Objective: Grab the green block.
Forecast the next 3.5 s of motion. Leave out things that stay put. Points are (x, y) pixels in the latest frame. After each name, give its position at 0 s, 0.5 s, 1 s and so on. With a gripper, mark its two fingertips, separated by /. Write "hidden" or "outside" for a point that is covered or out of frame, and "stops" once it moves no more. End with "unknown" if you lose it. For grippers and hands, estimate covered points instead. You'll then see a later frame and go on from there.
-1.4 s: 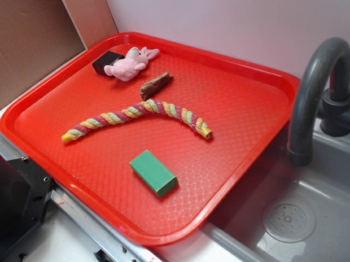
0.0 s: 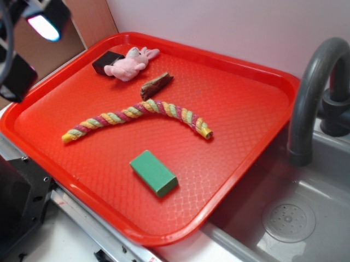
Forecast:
green block: (154, 174) (154, 174) (154, 174) (154, 174) (154, 174) (162, 173) (156, 153) (114, 75)
robot's right gripper: (70, 38)/(43, 83) (118, 70)/(82, 110) (153, 107)/(116, 143) (163, 140)/(127, 173) (172, 160)/(138, 192) (179, 166)/(152, 189) (164, 144)/(146, 170) (114, 73)/(112, 97)

